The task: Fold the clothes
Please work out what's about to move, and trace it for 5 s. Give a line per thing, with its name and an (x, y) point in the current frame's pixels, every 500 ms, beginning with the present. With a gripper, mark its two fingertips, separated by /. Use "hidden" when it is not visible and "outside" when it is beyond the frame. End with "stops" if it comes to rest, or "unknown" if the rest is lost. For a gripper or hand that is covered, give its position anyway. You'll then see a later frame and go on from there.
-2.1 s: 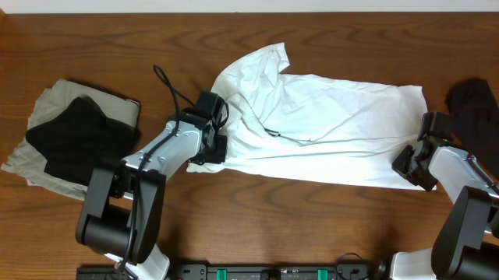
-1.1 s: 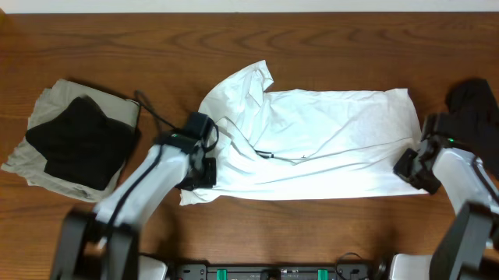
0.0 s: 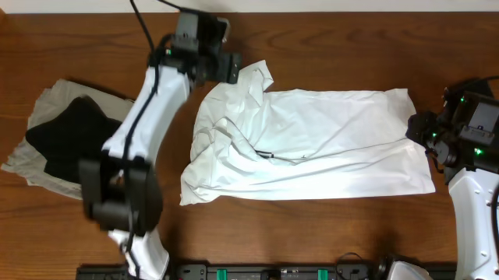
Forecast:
robot's left gripper: (207, 58)/(240, 66) (215, 51)/(243, 61) (220, 60)/(246, 71) (235, 61)/(259, 74) (240, 66)/(254, 74) (231, 59)/(256, 73) (222, 58)/(246, 69) (233, 67)/(256, 79) (243, 76)/(249, 80) (245, 80)/(246, 80) (226, 78)/(227, 78)

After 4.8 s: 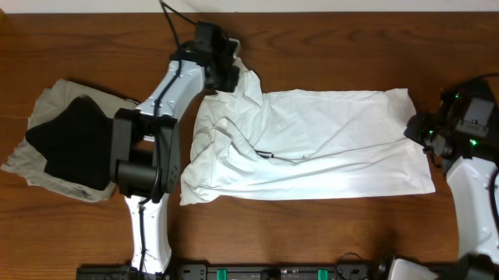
robot's left gripper: (233, 80)/(234, 80) (224, 81)/(225, 82) (224, 84)/(224, 84) (224, 83)/(224, 83) (223, 65)/(223, 65) stops
robot's right gripper: (411, 120)/(420, 125) (407, 95)/(418, 100) (405, 96)/(413, 100) (412, 97)/(419, 100) (410, 97)/(417, 101) (411, 96)/(418, 99) (406, 95)/(414, 99) (407, 96)/(407, 96) (415, 85)/(415, 85) (405, 82)/(423, 90) (403, 90)/(411, 93)

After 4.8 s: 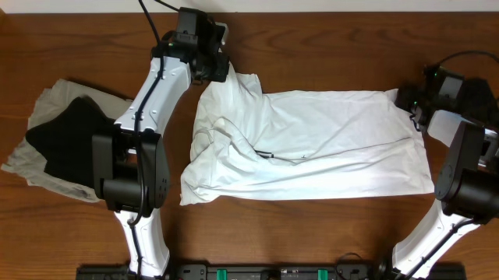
white t-shirt: (299, 143) (299, 143) (299, 143) (300, 143) (300, 144) (300, 144) (300, 144) (301, 145) (301, 147) (301, 155) (302, 161)
robot's left gripper: (223, 66)/(223, 66) (223, 66)/(223, 66) (221, 72)/(222, 72) (211, 77)/(212, 77) (206, 58)/(224, 63) (222, 61)/(240, 66) (224, 63)/(242, 69) (232, 76)/(232, 76) (221, 72)/(222, 73) (214, 98)/(215, 98) (214, 120)/(215, 120)
robot's right gripper: (401, 89)/(414, 95) (406, 91)/(406, 91) (411, 90)/(411, 90) (421, 107)/(421, 107) (420, 107)/(420, 107) (420, 105)/(420, 105) (420, 105)/(420, 105) (420, 105)/(420, 105) (417, 109)/(417, 109) (434, 126)/(434, 126) (437, 137)/(437, 137)

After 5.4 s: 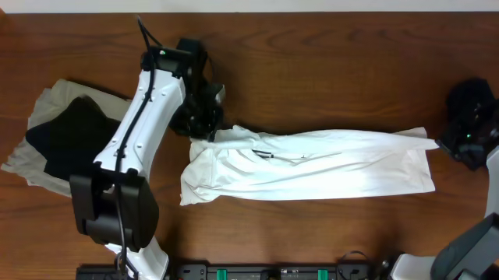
robot's left gripper: (212, 139)/(213, 139) (210, 156)/(211, 156) (208, 162)/(208, 162) (203, 162)/(212, 164) (210, 153)/(215, 154) (236, 155)/(240, 156) (244, 173)/(252, 175) (238, 170)/(249, 174) (227, 159)/(243, 164) stops
robot's right gripper: (442, 142)/(442, 142) (441, 154)/(441, 154) (442, 154)/(447, 159) (442, 149)/(443, 151) (417, 136)/(419, 137) (394, 148)/(396, 149) (395, 148)/(396, 148) (408, 142)/(419, 151) (428, 143)/(442, 152) (408, 161)/(428, 173) (402, 155)/(413, 163)

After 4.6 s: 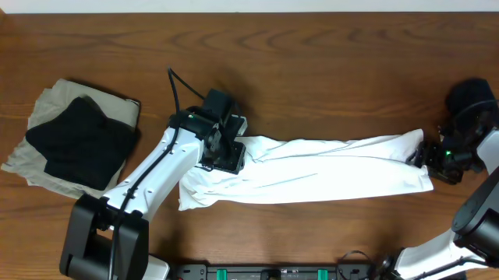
white t-shirt: (299, 169) (304, 168) (309, 167) (334, 163) (338, 163) (326, 165) (320, 166) (317, 165) (317, 165) (319, 166) (322, 168)
robot's left gripper: (229, 162)/(245, 167) (229, 163)/(245, 167) (229, 163)/(244, 167) (229, 163)/(244, 167) (222, 155)/(237, 159) (220, 159)/(235, 163) (220, 159)/(235, 163) (219, 161)/(235, 164) (219, 161)/(237, 166) (227, 163)/(249, 167) (239, 170)/(259, 172)
robot's right gripper: (408, 161)/(428, 172) (400, 156)/(407, 161) (404, 162)/(404, 162) (458, 130)/(458, 130) (435, 132)/(435, 132) (414, 153)/(414, 153) (386, 151)/(386, 151) (351, 146)/(360, 147) (360, 149)/(369, 150) (380, 152)/(388, 153) (381, 153)/(389, 155)

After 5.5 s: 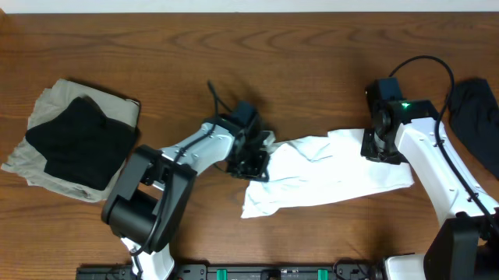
white t-shirt: (325, 170) (256, 159) (232, 147) (248, 145) (273, 146) (285, 148) (288, 149) (289, 150) (291, 152) stops
robot's left gripper: (270, 180)/(271, 180) (203, 157)/(204, 157) (176, 140)/(177, 140) (234, 126)/(234, 126) (277, 135)/(278, 135) (298, 151)/(302, 154) (306, 153)/(316, 160) (309, 144)/(319, 153) (311, 131)/(317, 136) (333, 154)/(339, 159) (318, 146)/(324, 151)
robot's right gripper: (382, 156)/(388, 157) (393, 158)/(399, 159) (408, 162)/(413, 164) (405, 163)/(408, 164) (401, 162)/(404, 163) (400, 161)/(403, 162) (399, 161)/(402, 162) (397, 160)/(401, 161) (396, 160)/(399, 161) (396, 160)/(399, 161) (384, 162)/(389, 163)

